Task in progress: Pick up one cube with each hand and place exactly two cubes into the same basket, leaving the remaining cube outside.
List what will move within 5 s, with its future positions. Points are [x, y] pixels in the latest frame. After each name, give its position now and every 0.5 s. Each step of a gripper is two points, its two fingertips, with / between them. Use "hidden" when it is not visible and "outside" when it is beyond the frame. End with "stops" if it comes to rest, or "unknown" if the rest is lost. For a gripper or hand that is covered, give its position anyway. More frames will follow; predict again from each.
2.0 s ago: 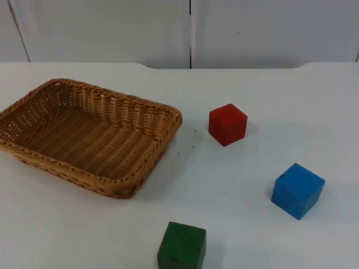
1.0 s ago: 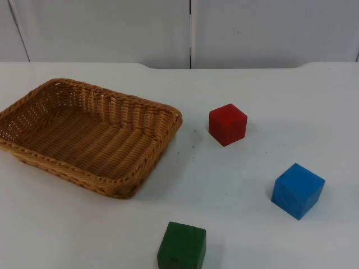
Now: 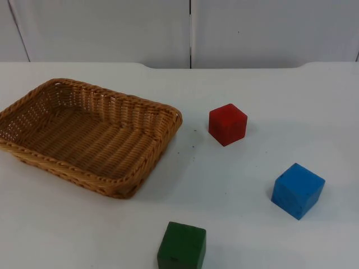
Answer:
robot's left gripper: outside outside outside [10, 102]/[64, 117] [111, 176]/[165, 216] [138, 201]/[196, 235] [144, 224]/[203, 246] [149, 232]/[206, 252] [151, 241]/[205, 262] stops
robot's right gripper: outside outside outside [352, 138]/outside [331, 128]/outside [313, 150]/[358, 129] [295, 159]/[338, 139] [286, 183]/[327, 163] [281, 201]/[319, 180] [272, 202]/[308, 179] [277, 207]/[310, 186]

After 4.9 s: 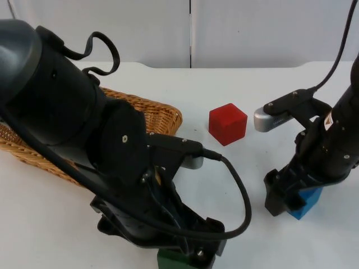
green cube: [182, 248] [171, 247] [173, 228] [181, 171] [180, 169] [178, 168] [129, 139] [82, 113] [55, 100] [42, 101] [40, 108]
blue cube: [298, 191] [293, 193] [297, 140] [318, 76] [320, 79] [323, 82] [317, 88] [268, 91] [194, 88] [146, 101] [132, 115]
robot's left gripper: [151, 243]/[205, 263] [162, 247]/[192, 258] [166, 223]/[197, 235] [168, 160]/[200, 173] [166, 159]/[198, 174] [166, 159]/[198, 174] [124, 134]/[153, 145] [45, 100]/[74, 102] [32, 92]/[58, 89] [40, 104]/[63, 103] [34, 116]/[57, 115]
robot's right gripper: [276, 207]/[310, 184] [285, 204]/[305, 191] [290, 146]/[312, 134] [317, 83]/[342, 70] [316, 83]/[342, 71] [317, 91]/[343, 80] [317, 93]/[343, 83] [258, 102]/[281, 92] [175, 91]/[197, 82] [133, 109]/[153, 99] [120, 124]/[140, 115]

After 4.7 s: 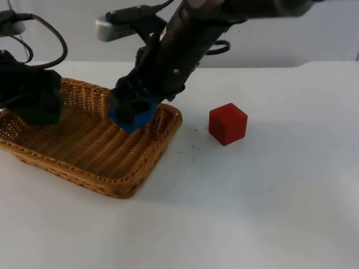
green cube: [39, 104] [41, 110] [43, 116] [48, 119] [56, 121] [64, 123] stops
blue cube: [133, 109] [132, 120] [131, 130] [130, 134] stops
robot's left gripper: [34, 106]/[57, 104] [35, 120]/[58, 118] [34, 119]/[58, 118] [33, 119]/[67, 116] [12, 54]/[59, 49] outside outside outside outside outside outside
robot's right gripper: [124, 114]/[144, 105] [119, 121]/[138, 111] [120, 128]/[139, 118] [116, 121]/[141, 109] [125, 13]/[153, 0] outside outside outside outside outside outside

